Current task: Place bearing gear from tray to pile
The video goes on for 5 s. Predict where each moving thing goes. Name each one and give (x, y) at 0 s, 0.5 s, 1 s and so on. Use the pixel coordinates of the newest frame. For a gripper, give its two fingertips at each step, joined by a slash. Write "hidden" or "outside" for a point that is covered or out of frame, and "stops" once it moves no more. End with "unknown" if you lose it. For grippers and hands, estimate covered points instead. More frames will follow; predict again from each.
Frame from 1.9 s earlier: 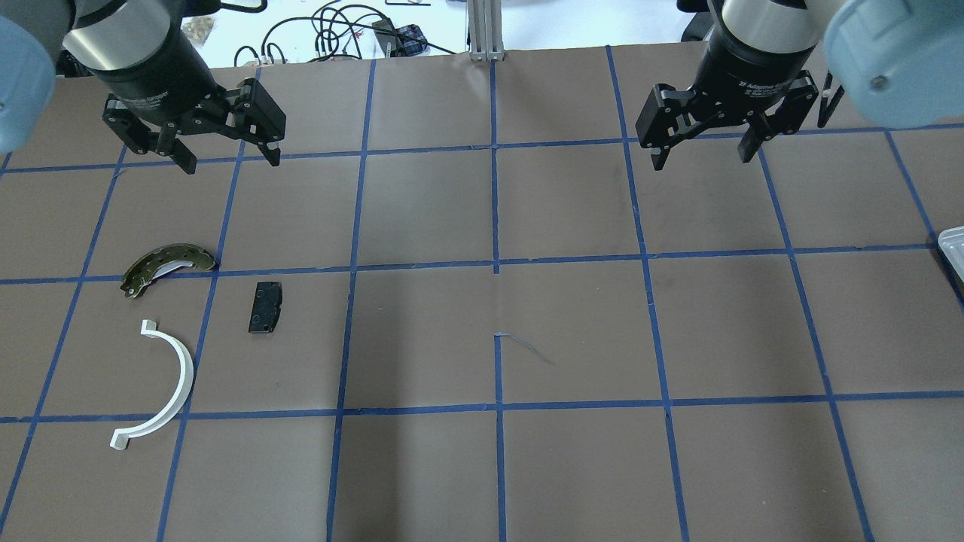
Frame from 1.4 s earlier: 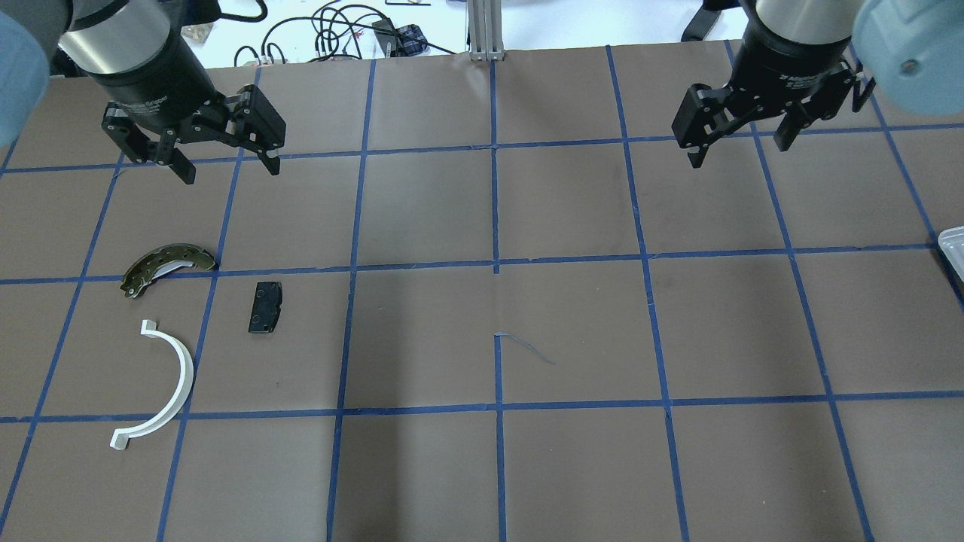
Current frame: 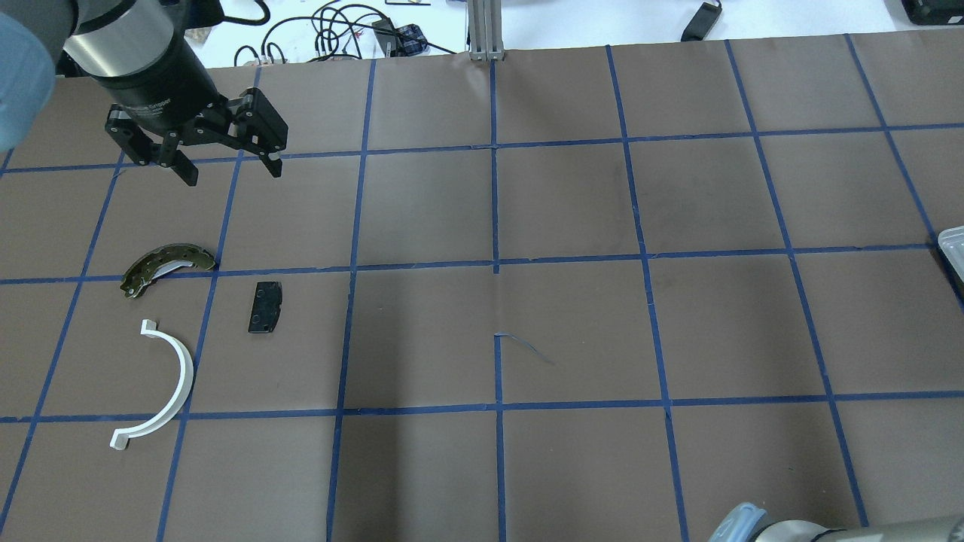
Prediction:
robot's right gripper: outside outside outside outside outside outside outside outside outside outside (921, 244)/(937, 242)

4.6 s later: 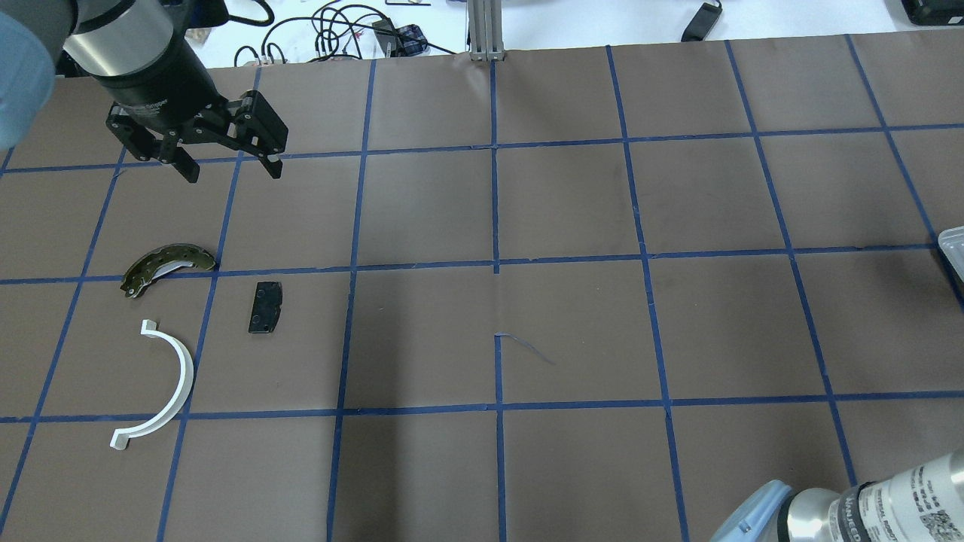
small black bearing gear: hidden (848, 229) (743, 232) (586, 260) (511, 282) (494, 292) stops
robot's left gripper: (200, 179)/(276, 174) (200, 180)/(276, 176) (200, 179)/(276, 175) (199, 178)/(275, 174) (198, 177)/(274, 173) (197, 177)/(274, 173) (202, 182)/(278, 178) (264, 190)/(338, 180) (405, 228)/(470, 219) (464, 275)/(521, 267) (476, 284)/(529, 275)
robot's right gripper: outside (904, 238)/(919, 237) (739, 231)/(755, 231) (575, 253)/(591, 256) (493, 291)/(508, 294) (501, 272)/(533, 277) (580, 229)/(638, 228) (765, 225)/(821, 207) (927, 252)/outside outside outside

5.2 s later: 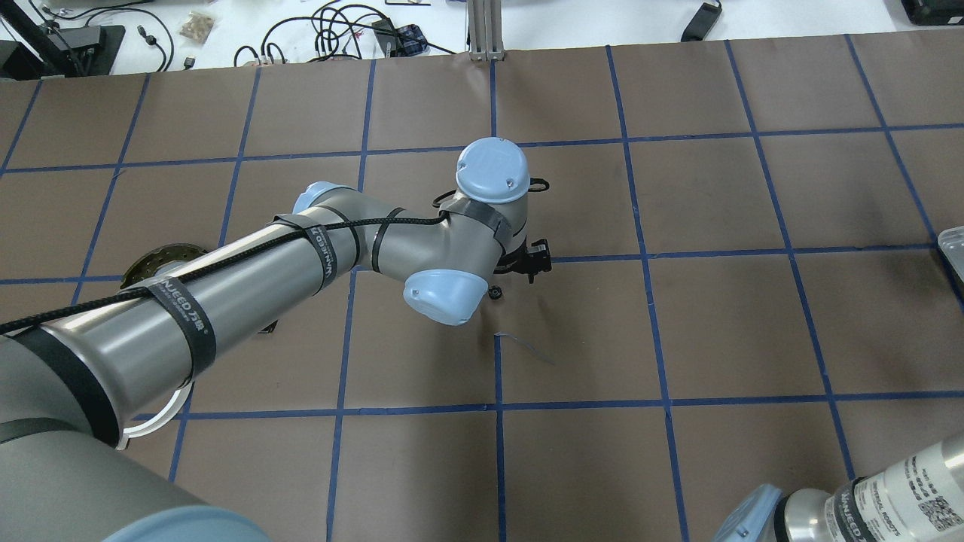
small black bearing gear: (494, 292) (494, 292) (494, 292) (496, 289) (468, 278) (386, 276) (302, 285) (263, 298) (228, 311) (209, 319) (211, 323)
small black bearing gear: hidden hidden hidden hidden hidden hidden hidden hidden hidden (540, 265) (503, 286)
robot's left gripper: (476, 286)/(528, 277) (477, 291)/(524, 283) (486, 293)/(514, 289) (493, 291)/(506, 289) (466, 278)/(480, 277) (381, 277)/(395, 277) (295, 286)/(309, 288) (228, 309)/(241, 310) (207, 318)/(221, 319) (202, 322)/(223, 322) (184, 313)/(236, 312)
robot's right gripper: outside outside outside outside outside outside outside (827, 230)/(842, 229) (643, 237)/(658, 238) (503, 280)/(518, 281) (461, 297)/(483, 299)

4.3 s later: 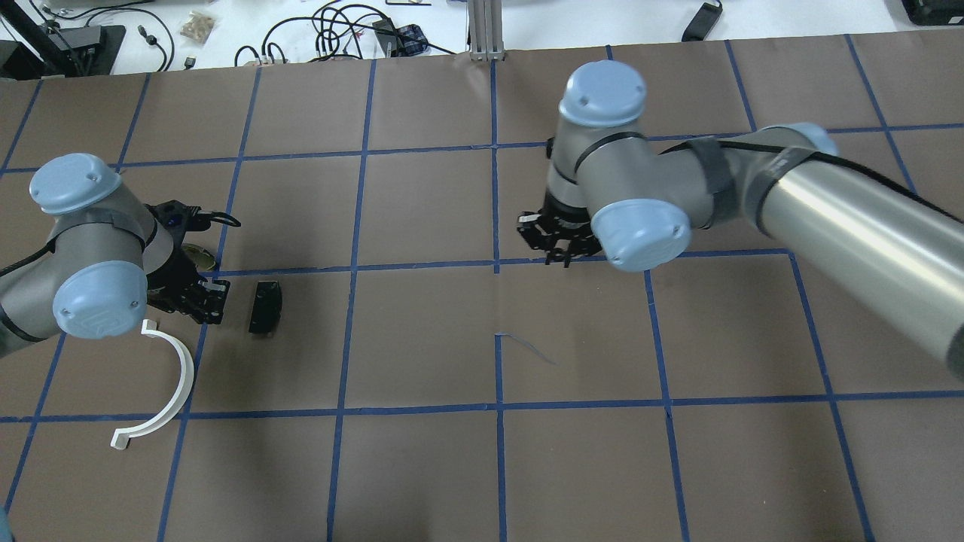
small black bearing gear: (556, 256) (519, 277) (482, 297) (464, 307) (464, 307) (464, 307) (464, 307) (461, 307) (453, 299) (388, 294) (302, 292)
robot's left gripper: (206, 321)/(219, 321) (189, 320)/(231, 319) (201, 301)/(254, 296) (279, 281)/(332, 274) (372, 278)/(425, 270) (417, 297)/(470, 293) (429, 304)/(478, 301) (436, 306)/(474, 303) (448, 301)/(461, 300) (407, 285)/(421, 284) (298, 291)/(313, 291)
robot's right gripper: (553, 260)/(568, 262) (473, 293)/(487, 294) (453, 292)/(491, 296) (484, 243)/(543, 247) (582, 199)/(646, 198) (658, 184)/(731, 174) (684, 203)/(760, 191) (688, 201)/(767, 192) (694, 208)/(773, 197) (689, 217)/(766, 206) (684, 226)/(760, 214)

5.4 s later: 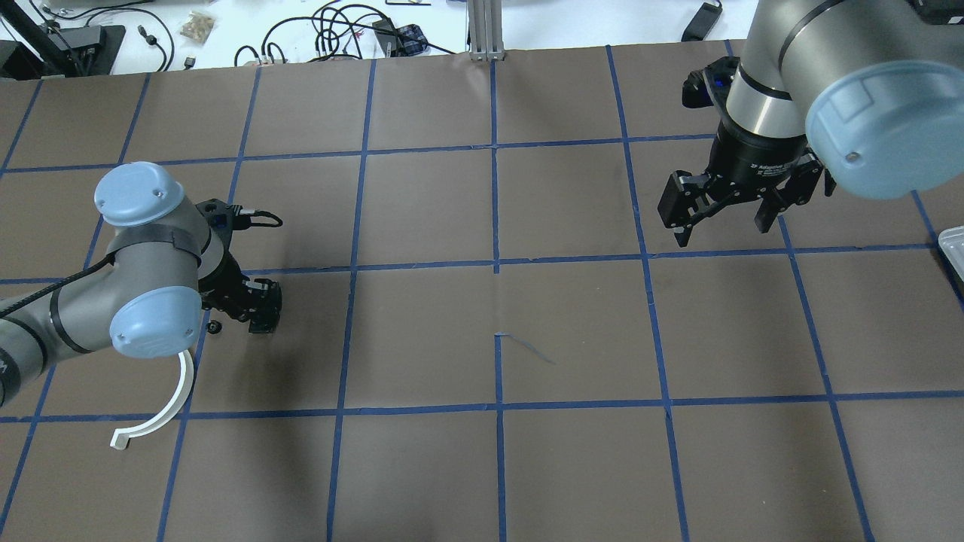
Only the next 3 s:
robot's left gripper: (240, 315)/(254, 315) (223, 324)/(237, 324) (219, 324)/(242, 323) (207, 294)/(258, 293) (212, 249)/(282, 244) (218, 247)/(298, 242) (230, 205)/(307, 204)
robot's right gripper: (683, 240)/(758, 228) (682, 243)/(757, 230) (683, 243)/(756, 228) (683, 238)/(757, 223) (678, 200)/(751, 187) (675, 176)/(749, 164) (669, 164)/(743, 157)

